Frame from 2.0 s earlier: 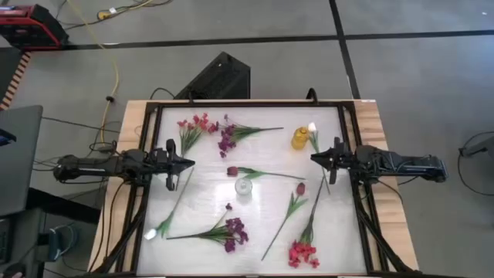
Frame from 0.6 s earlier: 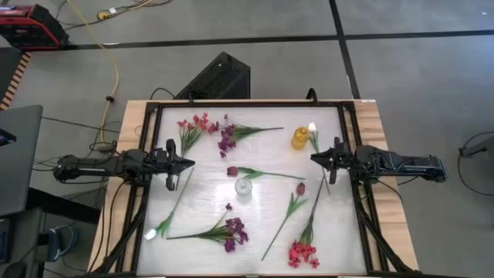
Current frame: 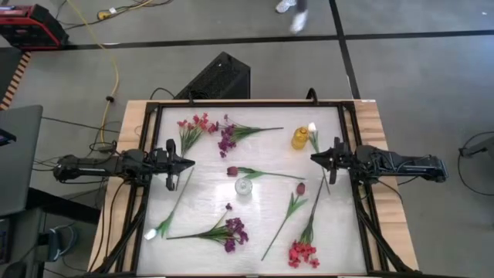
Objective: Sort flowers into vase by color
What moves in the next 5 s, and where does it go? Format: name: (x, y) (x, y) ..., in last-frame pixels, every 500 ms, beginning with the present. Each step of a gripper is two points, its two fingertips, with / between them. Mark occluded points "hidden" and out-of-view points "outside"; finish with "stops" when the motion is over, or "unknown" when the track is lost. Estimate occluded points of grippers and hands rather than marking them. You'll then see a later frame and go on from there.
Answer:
robot's left gripper: (195, 163)/(195, 163) (195, 163)/(195, 163) (194, 158)/(194, 158) (192, 150)/(192, 150) (199, 154)/(199, 154) (202, 144)/(204, 147) stops
robot's right gripper: (311, 158)/(311, 156) (311, 158)/(311, 156) (312, 152)/(312, 149) (320, 141)/(320, 138) (310, 153)/(310, 150) (300, 170)/(300, 166) (302, 185)/(301, 182) (303, 194)/(298, 183) (310, 204)/(303, 195) (320, 211)/(311, 203) (321, 214)/(312, 207)

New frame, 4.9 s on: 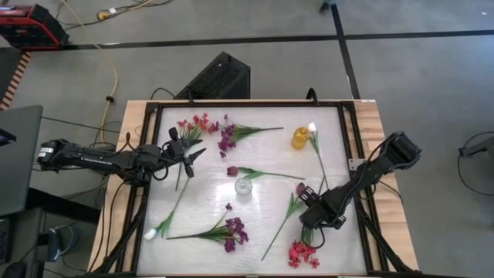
red flower bunch: (307, 235) (296, 234) (287, 226) (278, 213) (284, 168) (306, 121) (312, 89) (327, 79) (333, 82) (328, 86) (321, 89)
robot's right gripper: (321, 214)/(312, 206) (318, 214)/(314, 210) (311, 208)/(310, 208) (295, 200)/(295, 199) (291, 167)/(291, 166) (292, 129)/(292, 129) (299, 108)/(299, 108) (309, 101)/(309, 101) (313, 106)/(313, 105) (312, 110)/(312, 109) (307, 113)/(307, 113)

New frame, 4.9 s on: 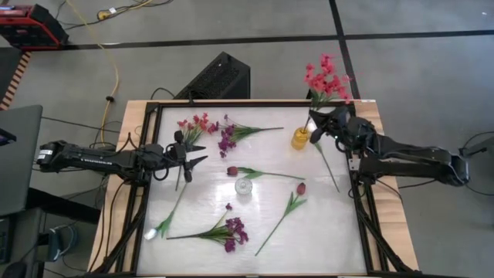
red flower bunch: (323, 87) (310, 96) (303, 107) stops
robot's left gripper: (206, 148)/(208, 156) (206, 149)/(208, 156) (206, 149)/(207, 157) (206, 149)/(207, 157) (203, 148)/(206, 154) (197, 142)/(201, 147) (185, 147)/(190, 150) (184, 150)/(190, 153) (206, 136)/(210, 141) (208, 137)/(211, 143) (209, 139)/(212, 144)
robot's right gripper: (309, 112)/(309, 112) (303, 118)/(305, 116) (303, 131)/(310, 125) (313, 158)/(317, 153) (299, 195)/(300, 188) (278, 208)/(277, 200) (274, 206)/(273, 199) (279, 204)/(278, 196) (292, 200)/(292, 192) (303, 183)/(305, 176) (307, 154)/(311, 148)

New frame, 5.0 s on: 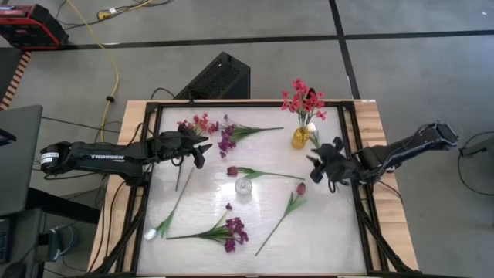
red flower bunch: (303, 106) (303, 106) (303, 106) (302, 105) (317, 96) (322, 104) (279, 150) (266, 156) (261, 156) (252, 164) (244, 154)
robot's left gripper: (209, 139)/(212, 144) (209, 140)/(212, 145) (209, 140)/(212, 146) (209, 140)/(212, 146) (209, 140)/(212, 146) (209, 140)/(212, 145) (209, 140)/(213, 146) (210, 142)/(213, 147) (210, 142)/(213, 148) (210, 142)/(213, 148) (200, 144)/(204, 148)
robot's right gripper: (307, 154)/(311, 148) (305, 132)/(311, 126) (301, 125)/(309, 118) (298, 124)/(301, 120) (306, 111)/(307, 110) (295, 124)/(295, 124) (258, 164)/(258, 164) (248, 170)/(248, 170) (247, 169)/(247, 168) (247, 174)/(248, 164) (256, 178)/(257, 163)

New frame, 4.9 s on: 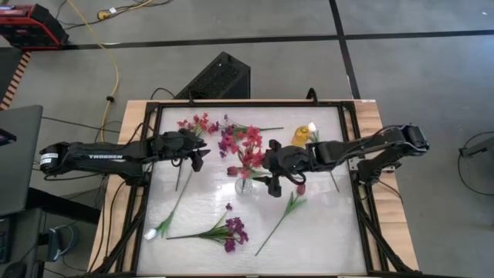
red flower bunch: (191, 139) (191, 139) (191, 139) (192, 141) (194, 142) (198, 123) (153, 143) (184, 158) (215, 173) (236, 181) (246, 179)
robot's left gripper: (206, 145)/(209, 150) (182, 147)/(188, 150) (178, 148)/(185, 152) (180, 151)/(189, 156) (184, 156)/(186, 157) (192, 137)/(192, 137) (182, 162)/(182, 162) (205, 178)/(205, 178) (236, 184)/(236, 184) (246, 178)/(246, 178) (251, 179)/(251, 179)
robot's right gripper: (253, 178)/(254, 164) (266, 178)/(266, 163) (269, 183)/(269, 168) (270, 183)/(270, 168) (276, 185)/(277, 170) (279, 192)/(279, 178) (281, 201)/(280, 186) (274, 197)/(271, 181) (268, 197)/(264, 182) stops

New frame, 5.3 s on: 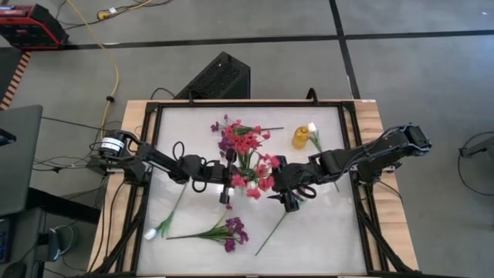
red flower bunch: (254, 177) (259, 180) (249, 183) (244, 187) (245, 190) (247, 192) stops
white tulip: (321, 151) (321, 151) (321, 151) (321, 151) (321, 151) (321, 151) (321, 152) (320, 149) (318, 133) (302, 123) (286, 148)
robot's left gripper: (253, 179)/(253, 179) (254, 179)/(254, 183) (247, 176)/(246, 183) (229, 179)/(228, 186) (217, 175)/(217, 181) (217, 173)/(218, 179) (217, 171)/(218, 177) (218, 169)/(219, 175) (219, 171)/(220, 177) (223, 184)/(222, 191) (222, 180)/(220, 187)
robot's right gripper: (268, 197)/(265, 182) (273, 197)/(271, 182) (276, 198)/(274, 184) (285, 195)/(292, 185) (290, 191)/(299, 182) (314, 169)/(323, 161) (318, 161)/(327, 155) (320, 160)/(322, 160) (326, 135)/(326, 135) (303, 135)/(303, 135) (281, 175)/(281, 175)

